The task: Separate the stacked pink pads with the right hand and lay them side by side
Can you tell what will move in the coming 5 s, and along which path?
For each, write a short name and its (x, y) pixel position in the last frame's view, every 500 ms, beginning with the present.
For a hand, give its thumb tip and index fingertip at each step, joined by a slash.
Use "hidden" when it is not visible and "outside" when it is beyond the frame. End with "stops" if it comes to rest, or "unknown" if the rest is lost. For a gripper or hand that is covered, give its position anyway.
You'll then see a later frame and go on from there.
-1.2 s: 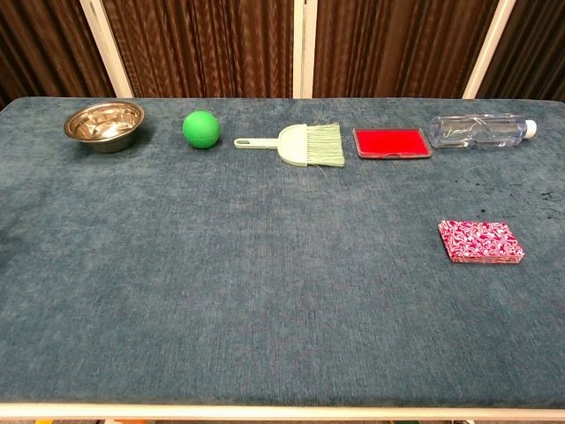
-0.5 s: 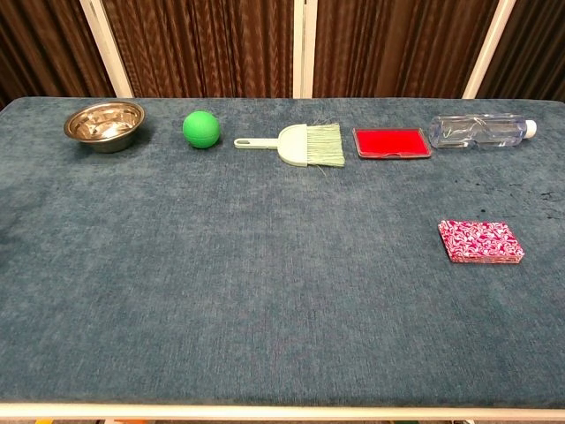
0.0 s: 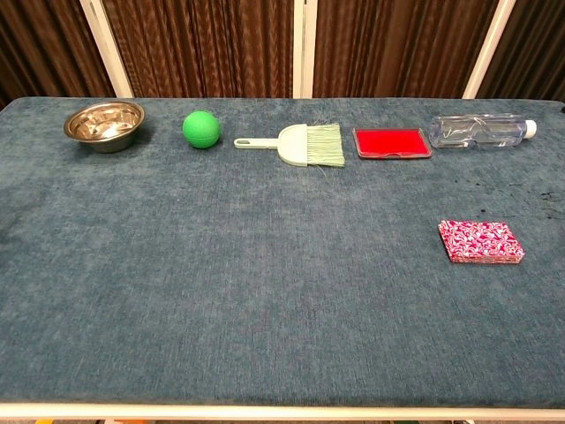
pink patterned pad: (480, 240) (480, 240) (480, 240) (480, 240) (480, 240) (480, 240) (480, 240) (481, 237) (478, 220) (465, 189) (454, 192)
right robot hand: outside (549, 223)/(511, 150) (519, 244)/(478, 187) (498, 256)/(463, 206) (490, 260)/(457, 212) (486, 262)/(454, 216) (485, 263)/(455, 219) (485, 259)/(458, 218) (483, 242)/(457, 201) (470, 209)/(446, 171) (457, 209)/(434, 173)

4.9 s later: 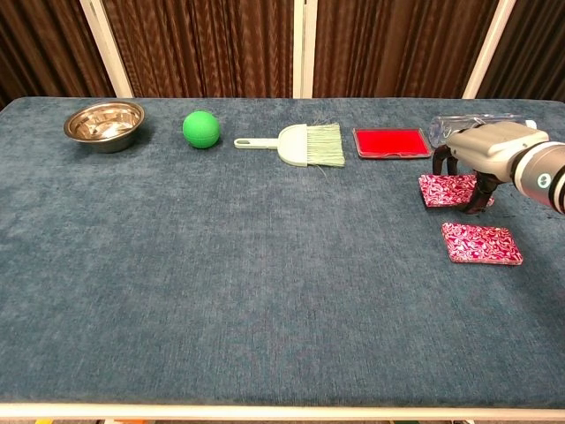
pink patterned pad: (481, 243) (481, 243) (481, 243) (481, 243) (481, 243) (481, 243) (481, 243) (482, 241) (470, 225) (441, 222) (402, 230)
right robot hand: (458, 208)/(437, 174) (454, 210)/(426, 164) (468, 211)/(433, 154) (502, 249)/(459, 189) (494, 268)/(451, 208) (484, 269)/(446, 215) (481, 265)/(452, 223) (481, 261)/(454, 221) (472, 246)/(443, 205) (442, 243)/(414, 202) (402, 252)/(377, 212)

